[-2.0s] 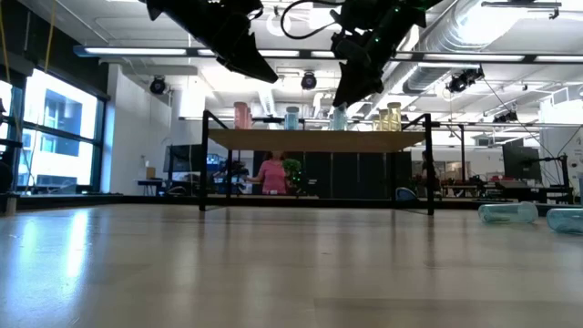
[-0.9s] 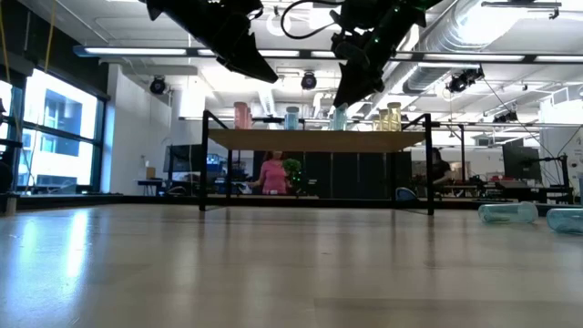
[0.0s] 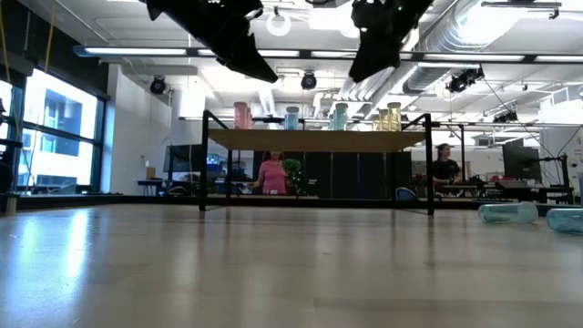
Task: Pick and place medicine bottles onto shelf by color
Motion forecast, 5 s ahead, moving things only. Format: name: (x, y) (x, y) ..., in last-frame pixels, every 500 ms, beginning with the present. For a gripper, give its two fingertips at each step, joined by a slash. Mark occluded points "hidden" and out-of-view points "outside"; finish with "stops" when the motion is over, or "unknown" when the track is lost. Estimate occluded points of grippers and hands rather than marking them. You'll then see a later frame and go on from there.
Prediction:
robot's left gripper: (275, 82)/(276, 81) (275, 82)/(277, 79) (283, 69)/(285, 57) (293, 30)/(289, 7) (300, 39)/(296, 15) (333, 66)/(334, 46) (341, 65)/(343, 51) (342, 66)/(343, 52) (341, 66)/(343, 54) (342, 65)/(343, 52) (343, 62)/(344, 49)
robot's right gripper: (351, 77)/(354, 82) (378, 63)/(380, 72) (412, 57)/(413, 72) (426, 53)/(426, 70) (452, 65)/(454, 81) (482, 105)/(487, 116) (548, 115)/(560, 130) outside outside outside outside

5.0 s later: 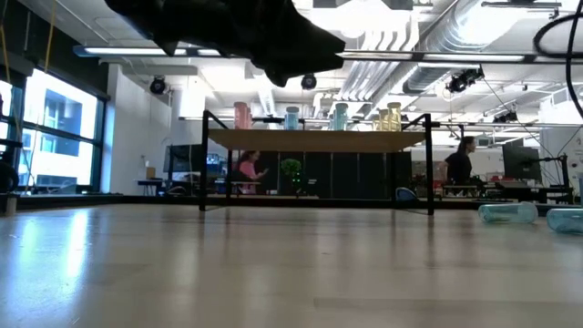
light blue medicine bottle: hidden hidden hidden hidden hidden hidden (508, 54) (452, 41) (393, 37) (355, 36) (344, 27)
robot's left gripper: (343, 62)/(344, 49) (343, 62)/(344, 47) (343, 62)/(344, 47) (343, 62)/(344, 47) (341, 67)/(342, 52) (341, 66)/(340, 48) (341, 66)/(340, 47) (348, 37)/(343, 17) (349, 34)/(346, 15) (349, 38)/(348, 22) (350, 33)/(350, 14)
robot's right gripper: outside outside outside outside outside (545, 149)/(549, 155) (507, 88)/(509, 94) (447, 63)/(447, 68) (388, 59)/(387, 66) (347, 53)/(348, 60) (338, 41)/(338, 50)

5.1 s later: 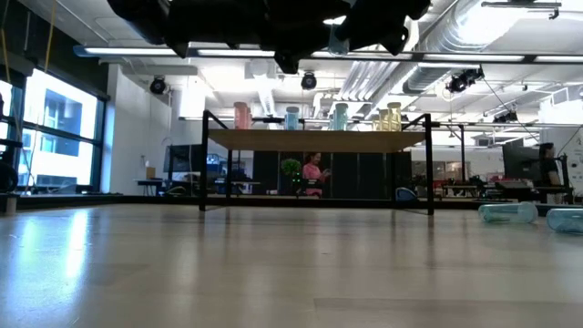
light blue medicine bottle: (343, 25) (341, 27) (341, 28) (340, 34) (336, 48) (314, 54) (281, 71) (265, 87) stops
robot's left gripper: (350, 32)/(350, 13) (350, 29)/(350, 16) (350, 28)/(350, 18) (350, 28)/(350, 19) (344, 46)/(344, 38) (322, 46)/(323, 40) (284, 73)/(286, 68) (270, 85)/(272, 82) (271, 82)/(273, 79) stops
robot's right gripper: (338, 41)/(338, 49) (338, 42)/(339, 50) (338, 43)/(338, 51) (339, 40)/(339, 54) (343, 47)/(343, 63) (346, 39)/(348, 55) (330, 40)/(333, 52) outside/(301, 10) (278, 26)/(281, 36) (262, 40)/(265, 49) (264, 52)/(267, 61)

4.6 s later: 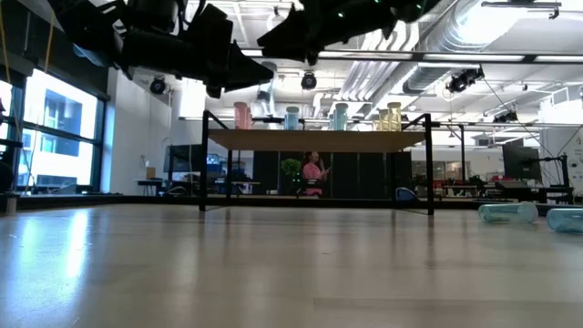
light blue medicine bottle: (266, 83) (266, 83) (266, 83) (266, 83) (265, 83) (267, 84) (272, 82) (292, 66) (309, 57) (307, 82) (296, 111)
robot's left gripper: (270, 79)/(273, 76) (270, 79)/(273, 76) (270, 78)/(273, 75) (270, 78)/(273, 75) (270, 78)/(273, 75) (269, 82)/(273, 77) (266, 85)/(273, 79) (264, 79)/(271, 74) (260, 68)/(266, 62) stops
robot's right gripper: (259, 43)/(262, 52) (264, 54)/(267, 63) (264, 65)/(267, 73) (265, 67)/(267, 73) (266, 67)/(267, 72) (266, 68)/(268, 74) (269, 67)/(271, 72) (290, 54)/(293, 58) (315, 30)/(317, 34) (305, 76)/(308, 80) (293, 98)/(296, 101)

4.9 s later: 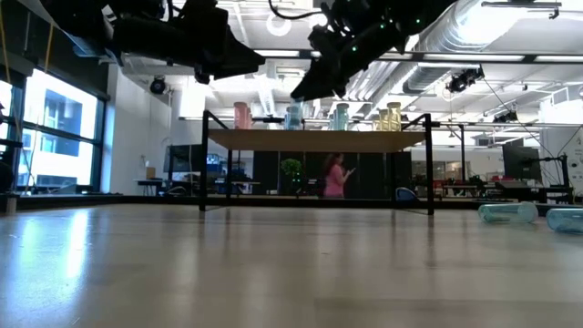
light blue medicine bottle: (296, 111) (296, 112) (297, 113) (296, 111) (292, 101) (289, 99) (290, 110) (289, 118) stops
robot's right gripper: (293, 96)/(295, 99) (294, 98)/(297, 100) (294, 97)/(297, 99) (293, 97)/(296, 99) (290, 94)/(294, 98) (289, 89)/(292, 92) (287, 101)/(291, 104) (285, 107)/(288, 110) stops

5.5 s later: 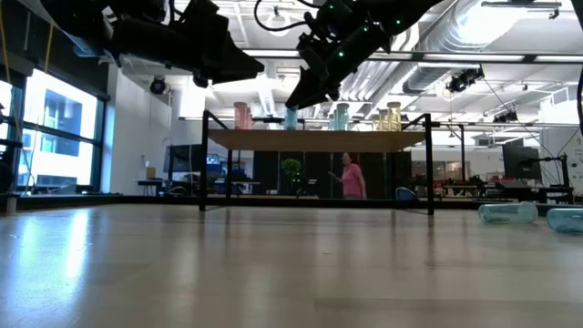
robot's left gripper: (257, 75)/(264, 69) (257, 75)/(264, 70) (257, 75)/(264, 70) (256, 82)/(262, 78) (259, 79)/(263, 73) (259, 77)/(264, 71) (260, 75)/(259, 61) (258, 64)/(255, 48) stops
robot's right gripper: (288, 107)/(291, 110) (286, 104)/(291, 108) (287, 90)/(292, 95) (313, 68)/(316, 75) (344, 104)/(345, 114) (396, 114)/(400, 125) (472, 126)/(472, 137) (566, 125)/(560, 136) outside outside outside

